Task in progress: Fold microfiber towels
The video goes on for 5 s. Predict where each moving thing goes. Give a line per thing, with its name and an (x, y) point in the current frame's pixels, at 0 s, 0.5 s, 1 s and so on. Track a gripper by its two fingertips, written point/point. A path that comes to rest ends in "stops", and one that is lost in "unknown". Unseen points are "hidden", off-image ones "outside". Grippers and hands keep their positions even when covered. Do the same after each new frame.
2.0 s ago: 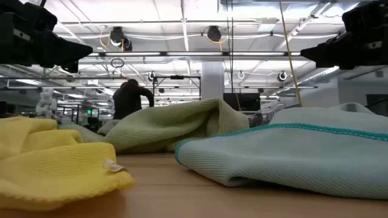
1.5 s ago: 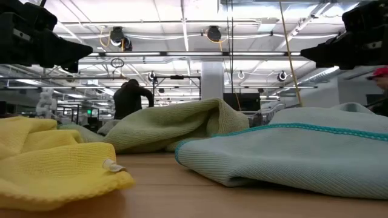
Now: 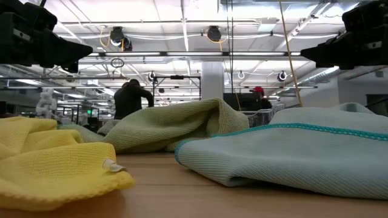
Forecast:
robot's left gripper: (91, 50)/(91, 50) (91, 50)/(91, 50) (91, 50)/(91, 50) (91, 50)/(91, 50) (91, 50)/(91, 50) (92, 50)/(91, 50) (84, 0)/outside outside (112, 3)/outside (120, 19)/(115, 15) (124, 32)/(118, 28)
robot's right gripper: (303, 62)/(303, 62) (303, 62)/(303, 62) (301, 50)/(301, 50) (303, 28)/(303, 28) outside outside outside outside (261, 3)/(261, 3) (263, 25)/(262, 26) (300, 10)/(291, 29)

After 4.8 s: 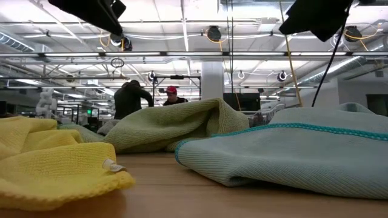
light blue towel with teal trim: (297, 151) (297, 151) (297, 151) (297, 151) (297, 151) (297, 151) (297, 151) (306, 139) (315, 125) stops
robot's left gripper: (120, 32)/(114, 29) (125, 25)/(118, 21) (109, 7)/outside outside outside outside outside outside outside outside (302, 47)/(315, 33)
robot's right gripper: (290, 19)/(286, 31) (310, 50)/(300, 66) outside/(354, 62) outside outside outside outside outside outside outside outside

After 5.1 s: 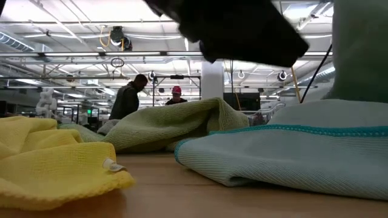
light blue towel with teal trim: (315, 127) (315, 129) (314, 130) (307, 129) (301, 125) (301, 124) (301, 125) (298, 122) (258, 87) (250, 88) (224, 90)
robot's left gripper: (294, 60)/(304, 48) (229, 122)/(227, 126) (214, 149)/(210, 157) (201, 138)/(200, 139) (196, 53)/(189, 48) (204, 59)/(180, 42) (215, 91)/(189, 95) (215, 87)/(212, 88) outside outside outside

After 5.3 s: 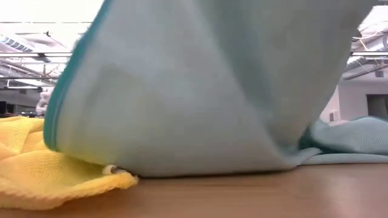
light blue towel with teal trim: (209, 91) (233, 94) (273, 124) (273, 124) (274, 124) (275, 124) (276, 125) (276, 125) (276, 125) (267, 121) (255, 116)
green towel: hidden hidden (170, 127) (167, 128) (141, 131) (108, 129) (104, 121) (94, 120) (89, 120) (86, 120) (81, 120)
yellow towel: (52, 163) (52, 165) (52, 166) (52, 166) (52, 166) (52, 167) (52, 169) (52, 170) (52, 170) (46, 164) (30, 153)
robot's left gripper: outside outside (155, 22)/(145, 6) (220, 70)/(222, 69) (155, 138)/(155, 140) (125, 107)/(126, 108) (78, 92)/(77, 93) (47, 96)/(48, 100) (51, 65)/(39, 57) (60, 148)/(45, 156) (25, 120)/(14, 125)

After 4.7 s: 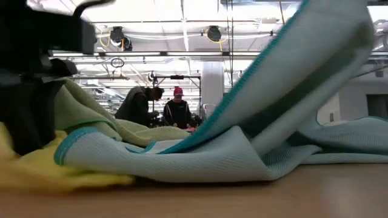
light blue towel with teal trim: (261, 118) (252, 115) (264, 109) (277, 102) (290, 103) (302, 108) (310, 109) (289, 103) (291, 103) (291, 114) (291, 114)
yellow towel: (42, 160) (22, 148) stops
robot's left gripper: (41, 155)/(29, 164) (67, 76)/(61, 75) (141, 66)/(125, 68) (161, 140)/(154, 155) (166, 118)/(166, 119) (170, 126)/(167, 133) (177, 143)/(173, 154) (174, 115)/(173, 115) (176, 63)/(176, 63) (172, 82)/(171, 82) (137, 133)/(133, 139)

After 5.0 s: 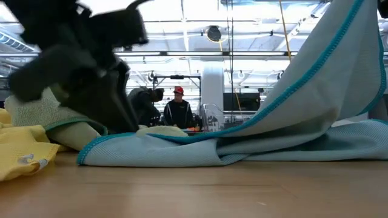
light blue towel with teal trim: (291, 114) (291, 114) (291, 114) (287, 113) (275, 106) (255, 82) (262, 78) (223, 96) (209, 118) (208, 119) (207, 121)
robot's left gripper: (137, 133)/(133, 139) (141, 139)/(134, 148) (161, 126)/(157, 132) (182, 108)/(182, 108) outside outside outside outside (152, 20)/(152, 20) (146, 44)/(146, 44) (145, 42)/(145, 42)
robot's right gripper: outside outside outside outside outside outside outside outside (295, 8)/(295, 8) (283, 48)/(283, 49) (275, 33)/(275, 33)

